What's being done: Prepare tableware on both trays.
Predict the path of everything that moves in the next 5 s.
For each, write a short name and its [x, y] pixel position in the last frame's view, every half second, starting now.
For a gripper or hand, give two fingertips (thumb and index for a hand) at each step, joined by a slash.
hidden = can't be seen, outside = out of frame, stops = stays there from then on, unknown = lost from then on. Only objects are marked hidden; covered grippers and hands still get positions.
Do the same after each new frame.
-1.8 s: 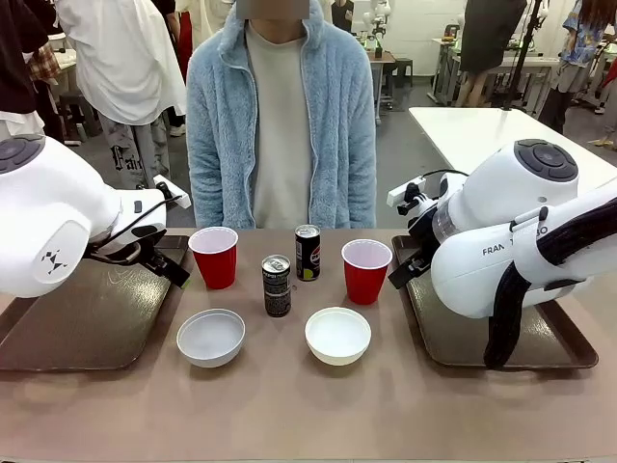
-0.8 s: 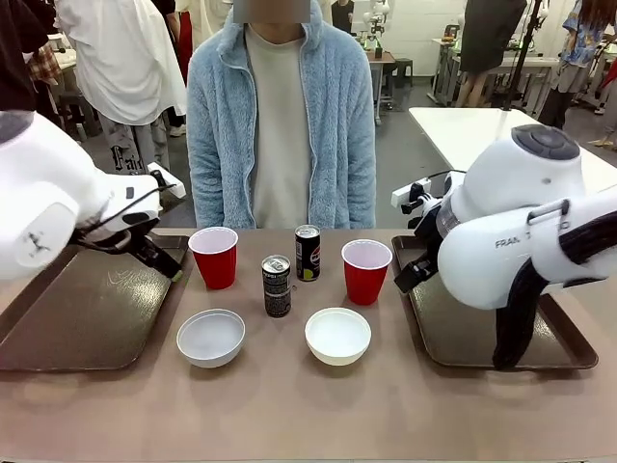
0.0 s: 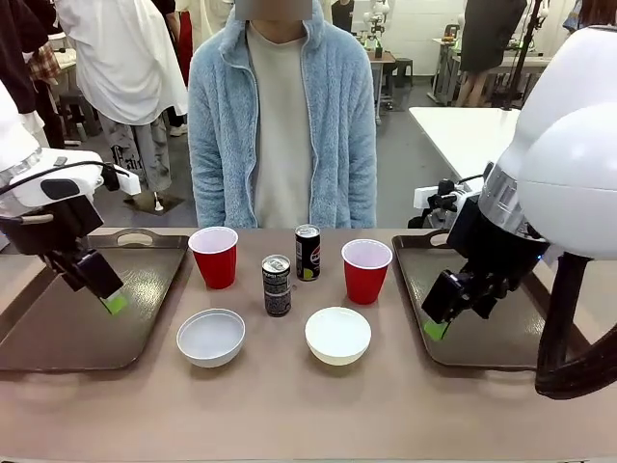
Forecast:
red plastic cup: [214, 258] [214, 258] [214, 258] [214, 258] [214, 258] [226, 231] [245, 188] [265, 144] [265, 114] [173, 183] [103, 231]
hand on the left: outside outside outside outside [226, 205]/[221, 214] [229, 194]/[236, 202] [235, 174]/[262, 181] [241, 154]/[288, 160] [242, 128]/[287, 138] [178, 181]/[180, 191] [127, 208]/[104, 212]
robot's left gripper: [116, 311]/[84, 290] [129, 289]/[111, 287] [40, 246]/[48, 279] outside outside outside stops
robot's right gripper: [478, 314]/[433, 333] [442, 291]/[414, 272] [545, 253]/[551, 204] outside outside outside outside outside [579, 291]/[547, 249] [456, 279]/[399, 261] [423, 317]/[369, 314]

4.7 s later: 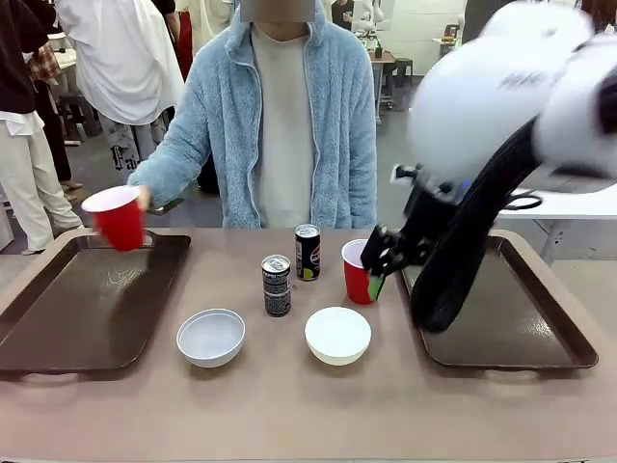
red plastic cup: [116, 218] [95, 239] [87, 248] stops
red plastic cup: [365, 271] [365, 271] [365, 271] [365, 271] [365, 271] [365, 271] [365, 271] [365, 271] [366, 272] [394, 241] [470, 249]
white bowl: [337, 336] [337, 336] [337, 336] [337, 336] [337, 336] [332, 326] [327, 315] [395, 263] [500, 253] [478, 264] [528, 334]
hand on the left: [141, 205]/[114, 214] [117, 209]/[97, 210] outside outside outside outside outside outside outside outside outside
hand on the right: outside outside outside outside outside outside outside [340, 206]/[344, 215] [351, 256]/[389, 277] [380, 227]/[418, 242] [445, 245]/[484, 241]
robot's right gripper: [432, 303]/[375, 297] [425, 310]/[369, 306] [404, 302]/[354, 301] [382, 311]/[339, 309] [381, 326]/[352, 325] [366, 326]/[362, 326] [359, 313]/[358, 313] [438, 258]/[436, 258] [533, 254]/[532, 254] [510, 267]/[509, 267] [569, 327]/[567, 327]

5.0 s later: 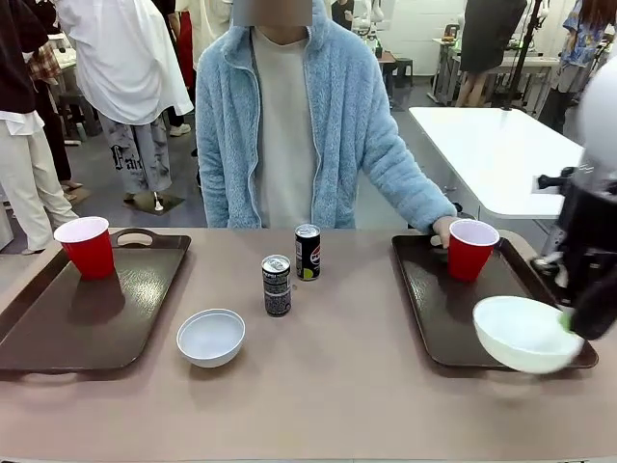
white bowl: [528, 334] [527, 321] [470, 293] [463, 312] stops
black Pepsi can: [277, 286] [277, 286] [277, 286] [277, 286] [277, 286] [277, 286] [277, 286] [277, 286] [277, 270] [280, 191] [282, 111]
hand on the left: outside outside outside outside outside outside outside [240, 225]/[235, 244] [276, 254]/[272, 294] [272, 180]/[286, 204] [268, 106]/[300, 113]
hand on the right: [445, 245]/[484, 241] [449, 221]/[477, 213] outside outside outside outside outside outside outside outside outside
robot's left gripper: outside outside outside outside outside outside outside outside outside [19, 229]/outside [97, 255]/[59, 271]
robot's right gripper: [569, 327]/[567, 327] [570, 315]/[569, 315] [504, 293]/[503, 293] [503, 312]/[483, 310] [511, 306]/[483, 303] [536, 263]/[488, 250] [582, 250]/[574, 209] [593, 287]/[587, 245] [585, 285]/[583, 241] stops

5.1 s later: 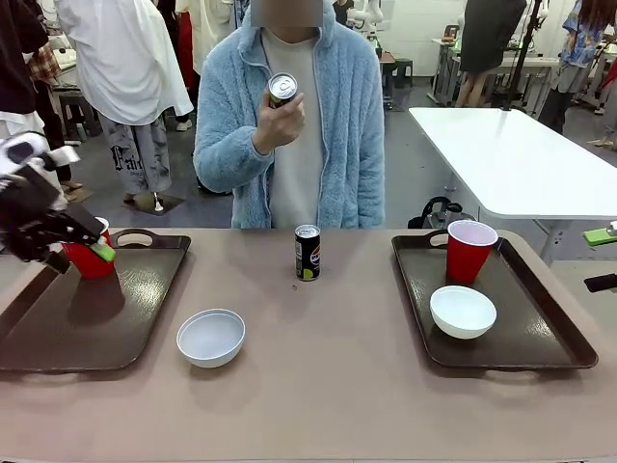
black Pepsi can: [282, 95] [224, 151] [124, 242] [79, 275] [73, 279] stops
hand on the left: [267, 91]/[303, 95] [217, 143]/[233, 146] [129, 230]/[114, 229] [87, 272]/[61, 264] [150, 239]/[121, 243] outside outside outside outside outside outside
robot's left gripper: [111, 260]/[71, 270] [142, 272]/[99, 266] [132, 287]/[95, 278] [118, 280]/[85, 269] [115, 284]/[82, 274] [119, 278]/[86, 267] [139, 247]/[107, 230] [167, 249]/[131, 231] [161, 248]/[127, 230] [191, 298]/[155, 278] [202, 312]/[169, 292]

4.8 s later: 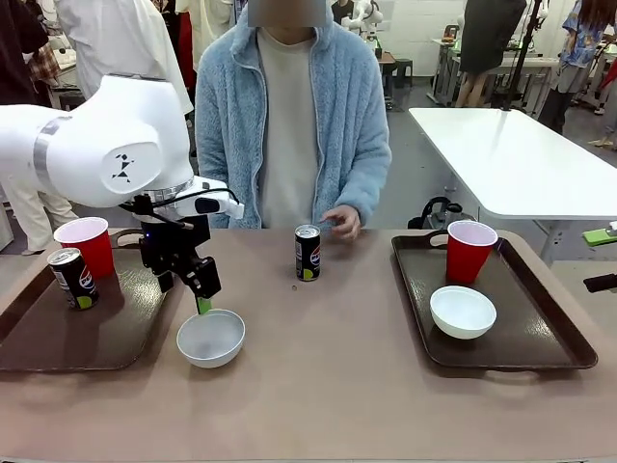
red plastic cup: [470, 250] [470, 250] [470, 250] [470, 250] [470, 250] [477, 251] [480, 251] stops
light grey bowl: [211, 338] [211, 338] [211, 338] [211, 338] [201, 345] [157, 303] [136, 306] [114, 310] [98, 314] [100, 324] [100, 324]
black Pepsi can: [308, 253] [308, 253] [299, 201] [297, 117] [335, 171] [430, 244] [431, 247] [433, 250] stops
hand on the right: [321, 219]/[332, 231] [302, 242]/[314, 254] [302, 199]/[290, 211] [310, 110]/[277, 123] [349, 168]/[327, 177] [413, 247]/[447, 243] outside outside outside outside outside
robot's left gripper: [205, 312]/[170, 292] [193, 328]/[162, 307] [187, 336]/[180, 331] [186, 342]/[184, 341] [184, 335]/[182, 334] [137, 296]/[135, 295] [81, 293]/[79, 292] [40, 311]/[38, 311] [76, 315]/[74, 315] [92, 322]/[55, 320] [75, 298]/[34, 293]

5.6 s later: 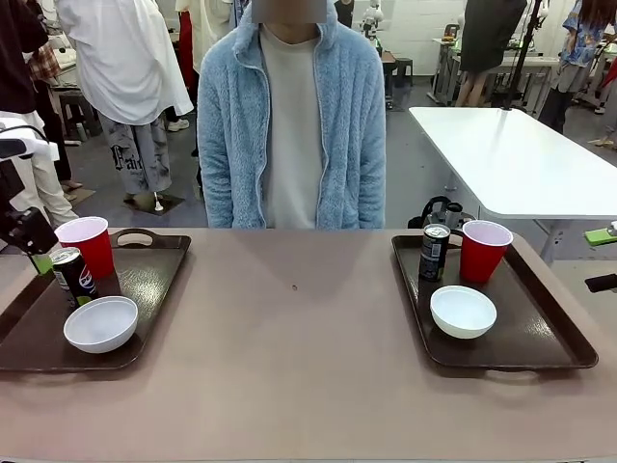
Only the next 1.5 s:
robot's left gripper: [44, 270]/outside [49, 279]/outside [30, 221]/outside outside

